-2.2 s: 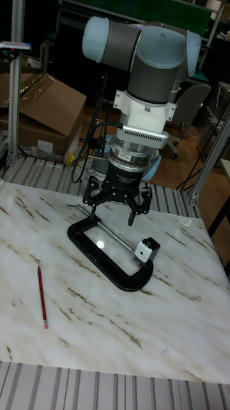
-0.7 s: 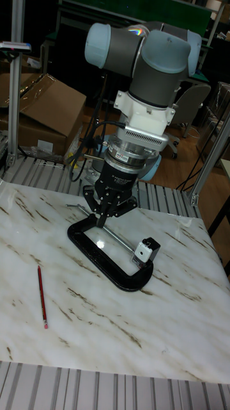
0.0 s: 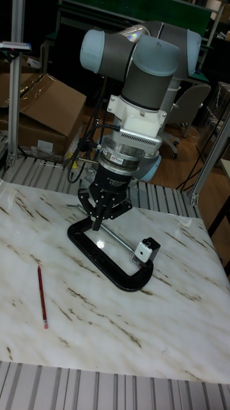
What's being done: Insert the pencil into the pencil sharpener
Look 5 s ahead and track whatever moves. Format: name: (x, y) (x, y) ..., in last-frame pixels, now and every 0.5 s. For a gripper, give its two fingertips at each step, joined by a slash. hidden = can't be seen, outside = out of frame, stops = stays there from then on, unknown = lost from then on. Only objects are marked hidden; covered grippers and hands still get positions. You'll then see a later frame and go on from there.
black two-finger gripper: (94, 230)/(97, 230) (94, 231)/(97, 231) (94, 232)/(97, 233) (86, 235)/(90, 236) (77, 239)/(80, 240) (60, 259)/(69, 259) (53, 267)/(66, 267) (49, 275)/(63, 274) (45, 287)/(59, 285) (44, 289)/(58, 287) (43, 288)/(58, 287)

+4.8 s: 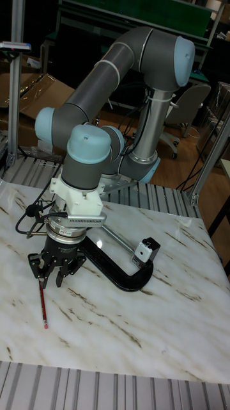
red pencil: (42, 297) (42, 297) (42, 297) (42, 297) (42, 297) (42, 297) (42, 295) (41, 293) (47, 281) (55, 271) (62, 260)
black two-finger gripper: (44, 288)/(59, 286) (41, 290)/(55, 288) (38, 293)/(50, 291) (38, 295)/(49, 292) (38, 296)/(48, 294) (38, 297)/(47, 295) (39, 295)/(44, 294) (38, 292)/(43, 292) (45, 280)/(50, 281) (53, 270)/(58, 271) (60, 259)/(65, 260)

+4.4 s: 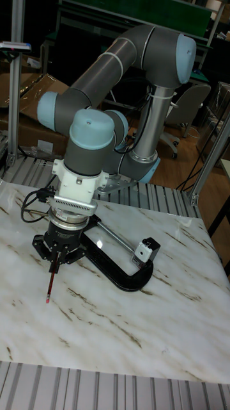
red pencil: (53, 273) (61, 263) (68, 252) (81, 245) (87, 245) (93, 243) (99, 242) (95, 246) (89, 251) stops
black two-finger gripper: (51, 272)/(56, 273) (59, 261)/(64, 262) (66, 250)/(71, 251) (78, 243)/(83, 245) (84, 243)/(89, 245) (90, 242)/(95, 244) (96, 241)/(101, 243) (93, 245)/(98, 247) (86, 251)/(91, 253) stops

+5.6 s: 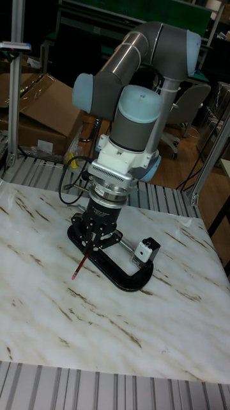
red pencil: (87, 255) (102, 263) (118, 274) (127, 279) (130, 281) (135, 281) (131, 283) (127, 284) (118, 283) (118, 284) (116, 285)
black two-finger gripper: (85, 253)/(89, 255) (100, 262)/(105, 264) (116, 272)/(121, 275) (124, 278)/(129, 280) (127, 280)/(132, 282) (132, 281)/(137, 282) (128, 282)/(133, 284) (124, 283)/(129, 285) (116, 282)/(121, 284) (116, 283)/(121, 286) (113, 284)/(118, 286)

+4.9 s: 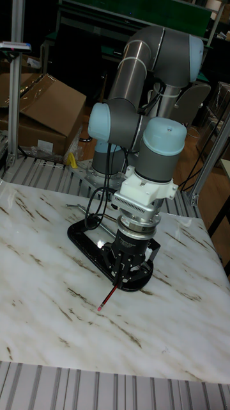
red pencil: (117, 285) (111, 283) (109, 279) (113, 276) (117, 274) (122, 272) (125, 271) (127, 270) (129, 269) (130, 269) (130, 268)
black two-finger gripper: (114, 284)/(119, 286) (108, 282)/(113, 284) (107, 278)/(112, 281) (111, 275)/(116, 278) (115, 272)/(120, 275) (119, 271)/(124, 274) (122, 270)/(127, 273) (124, 270)/(129, 272) (126, 269)/(131, 272) (127, 269)/(132, 271) (127, 268)/(132, 270)

